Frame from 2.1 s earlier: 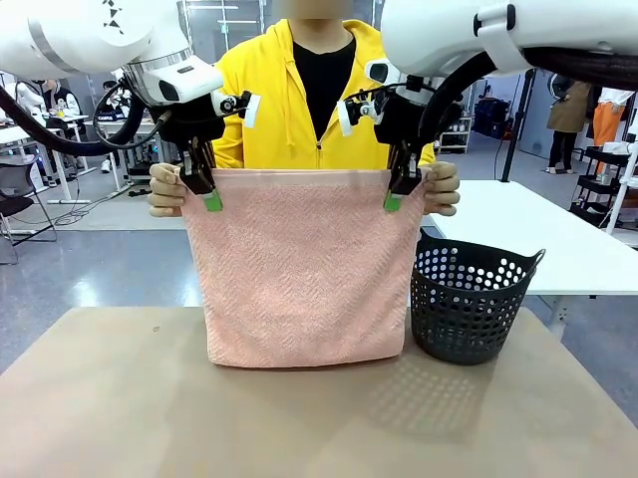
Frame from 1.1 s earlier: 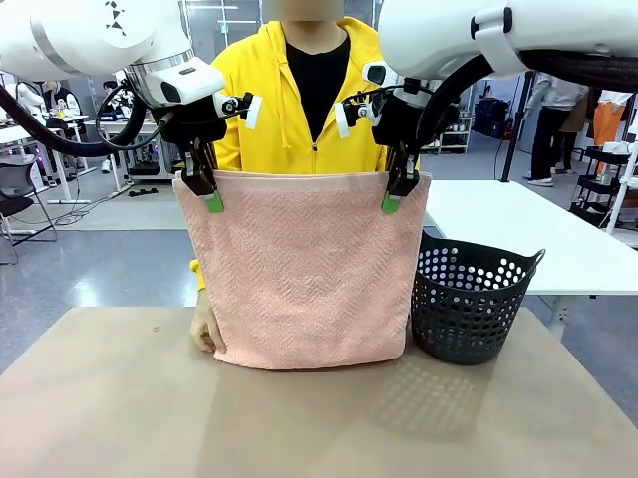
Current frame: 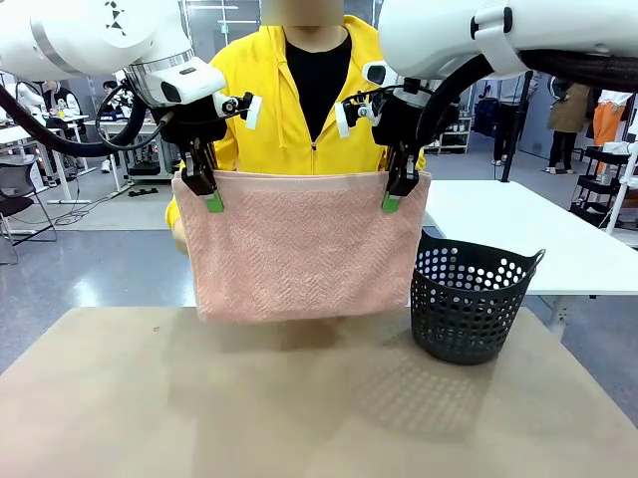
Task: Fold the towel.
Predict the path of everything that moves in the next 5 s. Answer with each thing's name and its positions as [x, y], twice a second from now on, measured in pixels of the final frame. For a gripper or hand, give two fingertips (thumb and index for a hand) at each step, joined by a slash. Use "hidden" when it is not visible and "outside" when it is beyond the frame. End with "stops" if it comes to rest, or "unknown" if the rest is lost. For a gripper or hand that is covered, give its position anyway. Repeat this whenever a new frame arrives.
pink towel: [301, 244] [300, 218] [299, 222] [301, 230] [302, 233] [302, 235] [302, 236] [303, 236] [306, 230] [308, 222] [304, 222]
hand on the left: [193, 236]/[192, 247] [188, 149]/[187, 159] [179, 152]/[186, 166] [151, 159]/[181, 179] [171, 168]/[181, 181] [182, 173]/[181, 181] [181, 173]/[182, 182] [181, 173]/[184, 182] [186, 168]/[189, 179] [186, 160]/[195, 176] [180, 164]/[193, 182]
hand on the right: [402, 231]/[406, 243] [415, 150]/[415, 162] [415, 155]/[418, 168] [418, 167]/[428, 184] [420, 173]/[420, 187] [420, 177]/[415, 190] [420, 178]/[414, 192] [422, 179]/[415, 194] [427, 175]/[421, 189] [431, 169]/[418, 180] [423, 173]/[409, 184]
robot's left gripper: [219, 210]/[219, 209] [219, 210]/[219, 209] [219, 210]/[219, 209] [219, 210]/[219, 209] [219, 210]/[219, 209] [219, 210]/[219, 209] [219, 210]/[219, 209] [215, 216]/[222, 196] [214, 205]/[222, 182] [175, 142]/[174, 121] [88, 117]/[57, 104]
robot's right gripper: [387, 209]/[388, 210] [387, 209]/[388, 210] [387, 208]/[388, 210] [387, 208]/[388, 210] [387, 208]/[387, 209] [387, 208]/[388, 209] [388, 208]/[388, 209] [387, 201]/[390, 216] [393, 188]/[399, 213] [456, 128]/[459, 144] [550, 104]/[525, 107]

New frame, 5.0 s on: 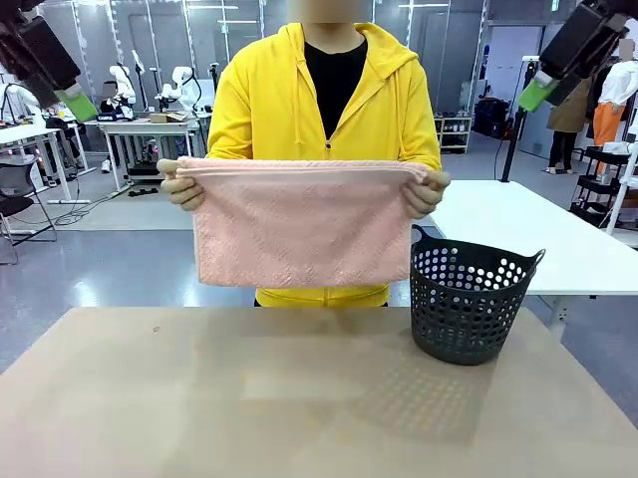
pink towel: [304, 222] [286, 275] [287, 314] [288, 345] [293, 341] [316, 341] [338, 341] [339, 342] [336, 347] [321, 375] [317, 404]
hand on the left: [180, 164]/[193, 182] [182, 243]/[188, 257] [205, 291]/[192, 303] [225, 326]/[198, 336] [248, 313]/[225, 323] [316, 310]/[301, 332] [372, 308]/[367, 338] [365, 303]/[365, 332] [327, 278]/[330, 295] [255, 282]/[250, 288] [240, 298]/[234, 305]
hand on the right: [423, 173]/[409, 184] [382, 232]/[375, 243] [375, 278]/[380, 291] [368, 316]/[383, 327] [365, 316]/[379, 322] [368, 311]/[377, 321] [371, 307]/[376, 321] [366, 306]/[375, 321] [351, 308]/[375, 326] [345, 339]/[365, 349] [342, 354]/[363, 369]

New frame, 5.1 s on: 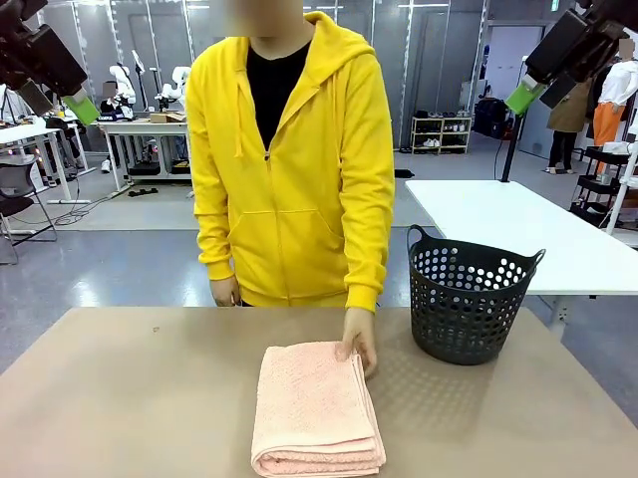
black perforated basket: [469, 298] [469, 298] [469, 298] [448, 280] [456, 242] [493, 198] [504, 190] [509, 191] stops
hand on the left: [237, 302]/[230, 309] [221, 308]/[214, 320] [237, 310]/[231, 324] [284, 306]/[278, 318] [344, 295]/[337, 304] [400, 281]/[394, 287] [413, 279]/[408, 284] [416, 279]/[411, 285] [414, 281]/[409, 286] [405, 285]/[400, 290] [394, 300]/[390, 305]
hand on the right: [341, 357]/[363, 372] [375, 301]/[380, 309] [429, 251]/[421, 263] [443, 228]/[434, 240] [445, 210]/[443, 221] [463, 181]/[464, 195] outside outside outside [420, 245]/[417, 254] outside
robot's left gripper: [91, 120]/[49, 111] [91, 120]/[49, 111] [91, 120]/[49, 111] [91, 120]/[49, 111] [91, 120]/[49, 111] [97, 130]/[56, 121] [156, 235]/[118, 233] [203, 313]/[166, 319] [247, 354]/[212, 369] [266, 367]/[233, 385] [265, 366]/[233, 384]

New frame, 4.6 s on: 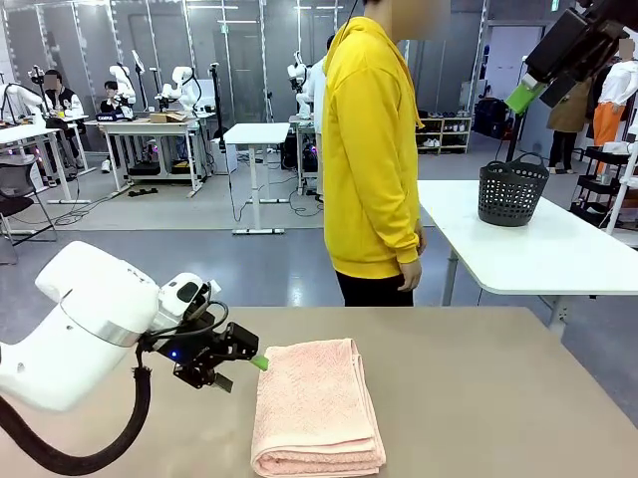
pink towel: [316, 410] [316, 410] [316, 410] [316, 410] [316, 410] [315, 409] [314, 407] [313, 407] [258, 404] [164, 401] [62, 407]
hand on the left: [404, 286]/[398, 291] [392, 304]/[388, 309] [381, 296]/[376, 301] [375, 284]/[369, 290] [376, 267]/[369, 272] [383, 266]/[377, 271] [390, 268]/[385, 274] stops
robot's left gripper: [265, 367]/[233, 385] [266, 365]/[233, 384] [274, 364]/[244, 383] [281, 373]/[253, 394] [286, 384]/[272, 396] [282, 386]/[279, 388] [283, 379]/[279, 383] [284, 380]/[280, 383] [257, 367]/[253, 370] [150, 369]/[145, 371] [40, 375]/[35, 377]

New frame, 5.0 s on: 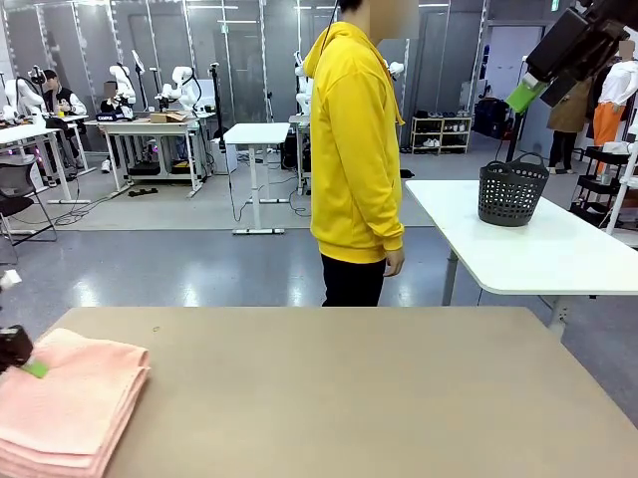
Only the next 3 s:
robot's left gripper: [40, 375]/[35, 377] [29, 371]/[8, 379] [21, 366]/outside [5, 367]/outside stops

